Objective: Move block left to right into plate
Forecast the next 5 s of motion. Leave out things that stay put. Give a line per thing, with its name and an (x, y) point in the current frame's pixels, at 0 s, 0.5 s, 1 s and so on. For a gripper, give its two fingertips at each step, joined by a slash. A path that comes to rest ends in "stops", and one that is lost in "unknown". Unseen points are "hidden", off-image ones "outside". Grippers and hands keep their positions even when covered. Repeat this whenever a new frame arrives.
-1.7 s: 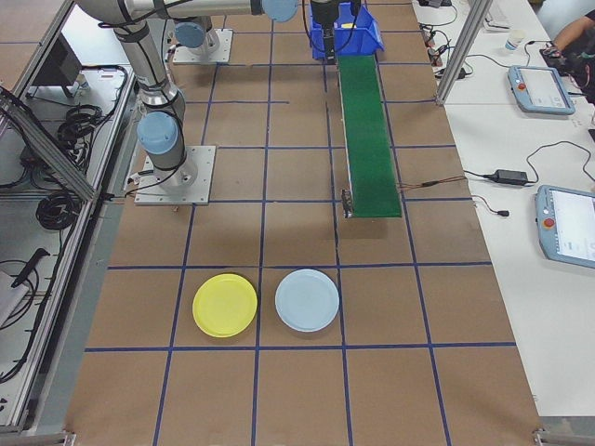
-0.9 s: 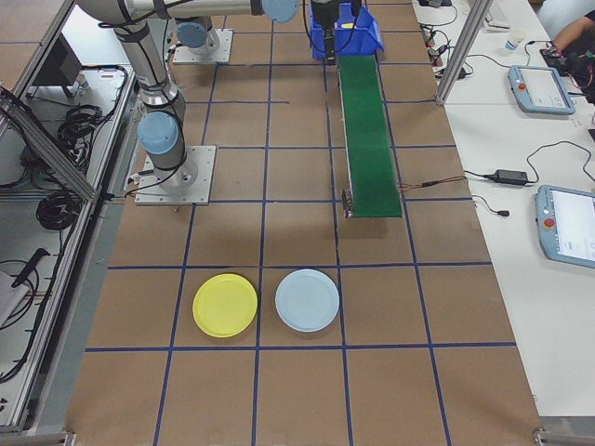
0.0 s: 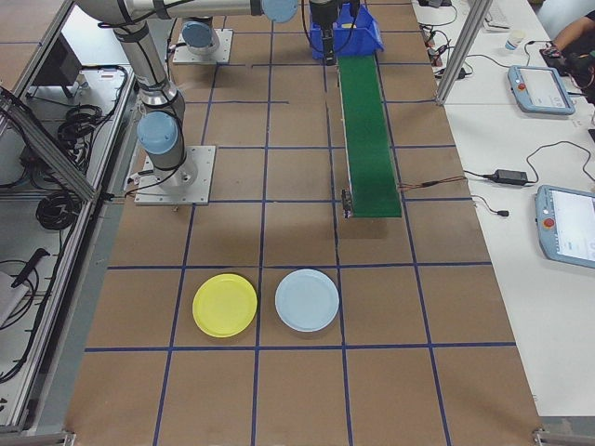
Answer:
robot's left gripper: (341, 4)/(339, 16) (338, 16)/(337, 27) (336, 28)/(334, 36) (335, 31)/(334, 34) (335, 7)/(335, 10) (347, 13)/(348, 16) (361, 42)/(362, 45) (360, 47)/(361, 58) (358, 43)/(360, 53) (357, 21)/(358, 33) (358, 10)/(362, 22)

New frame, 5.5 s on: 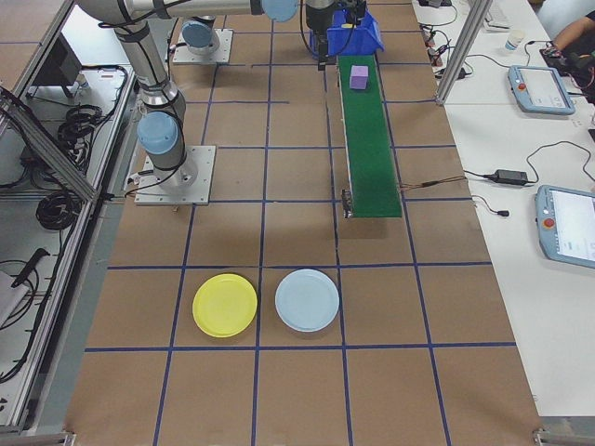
purple block: (359, 77) (359, 83) (360, 88) (361, 94) (361, 100) (362, 106) (363, 111) hidden hidden hidden hidden
robot's left gripper: (355, 15)/(360, 25) (353, 22)/(360, 32) (351, 35)/(354, 39) (352, 27)/(354, 29) (352, 4)/(354, 7) (356, 8)/(357, 11) (358, 42)/(358, 46) (357, 52)/(358, 61) (358, 50)/(359, 63) (352, 23)/(353, 35) outside
robot's right gripper: (319, 51)/(322, 70) (318, 53)/(322, 71) (317, 53)/(323, 71) (320, 64)/(327, 82) (330, 90)/(332, 111) (332, 115)/(329, 137) (334, 125)/(330, 148) (338, 138)/(333, 161) (345, 156)/(340, 178) (360, 156)/(356, 179) (366, 143)/(361, 168)

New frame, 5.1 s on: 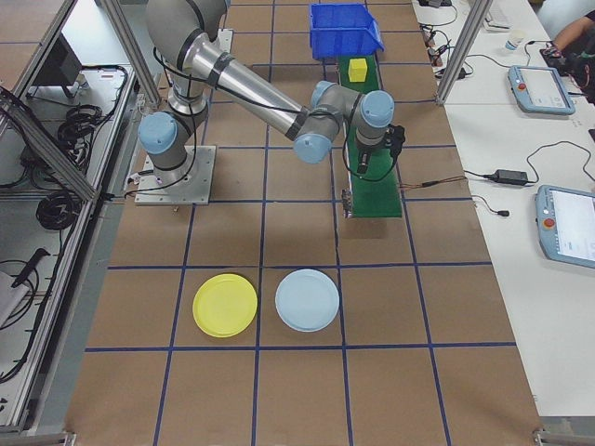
purple block: hidden hidden hidden (369, 155) (371, 161) (372, 167) (367, 182) (341, 230) (316, 277) (304, 296) (302, 299)
yellow block: (357, 70) (358, 74) (359, 79) (360, 84) hidden hidden hidden hidden (363, 115) (364, 119) (365, 126)
robot's right gripper: (366, 143)/(362, 168) (370, 142)/(365, 167) (376, 137)/(372, 162) (375, 141)/(371, 165) (374, 148)/(371, 168) (371, 163)/(369, 172) (370, 174)/(370, 183) (341, 235)/(342, 245) (307, 278)/(309, 298) (299, 284)/(302, 314) (307, 279)/(309, 310)

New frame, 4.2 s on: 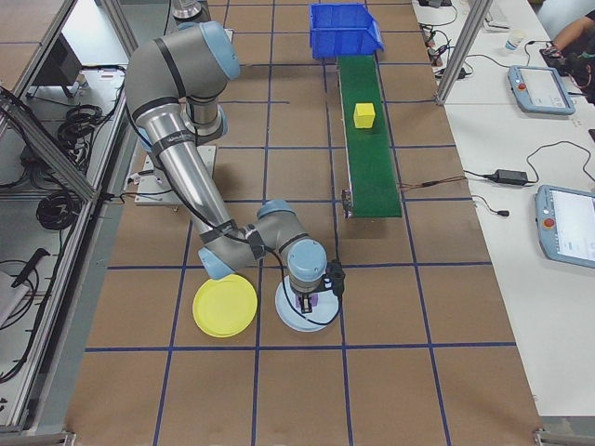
yellow block: (363, 115) (365, 122) (366, 129) hidden hidden (369, 152) (369, 156) (370, 162) (360, 198) (295, 251) (237, 297)
robot's right gripper: (302, 281)/(305, 309) (299, 285)/(302, 315) (320, 261)/(323, 291) (358, 185)/(361, 211) (372, 136)/(373, 159) (375, 129)/(376, 150) (374, 147)/(376, 161) (372, 160)/(373, 168) (365, 196)/(367, 204) (302, 254)/(302, 264) (234, 290)/(233, 304)

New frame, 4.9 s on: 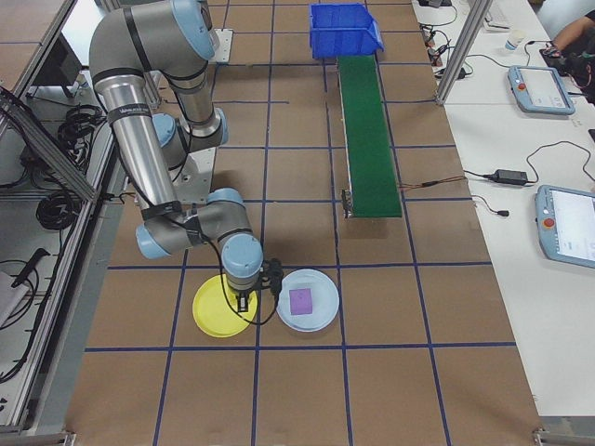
yellow block: (238, 296) (232, 300) (226, 303) (220, 306) stops
robot's right gripper: (242, 288)/(242, 300) (222, 292)/(221, 312) (226, 288)/(225, 319) (226, 290)/(226, 321) (239, 292)/(240, 324) (279, 259)/(286, 290) (296, 178)/(299, 206) (307, 107)/(310, 129) (317, 54)/(317, 73) (324, 40)/(322, 58) (326, 43)/(322, 63)

